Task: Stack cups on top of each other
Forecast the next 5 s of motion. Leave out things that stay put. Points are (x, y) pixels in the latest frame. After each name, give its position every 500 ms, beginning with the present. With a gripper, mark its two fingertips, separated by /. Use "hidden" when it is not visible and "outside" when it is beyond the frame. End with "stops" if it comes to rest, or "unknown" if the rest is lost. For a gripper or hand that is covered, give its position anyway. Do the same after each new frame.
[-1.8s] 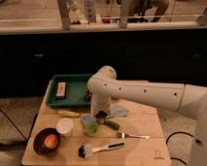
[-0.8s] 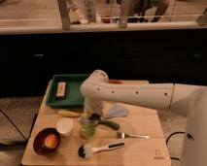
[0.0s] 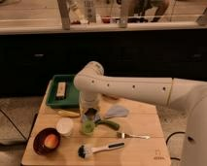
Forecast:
small dark metal cup: (91, 113) (90, 114) (90, 116) (90, 118) (90, 121) (90, 122) (89, 123) (89, 124) stops
robot's right gripper: (89, 116)/(88, 116) (89, 116)/(88, 116) (88, 119)/(87, 120) (88, 122)/(87, 123) (88, 124)/(87, 125) (88, 126)/(87, 126) (93, 125)/(80, 130) (98, 123)/(75, 131) (98, 122)/(76, 130) (98, 121)/(76, 129) (98, 121)/(75, 129)

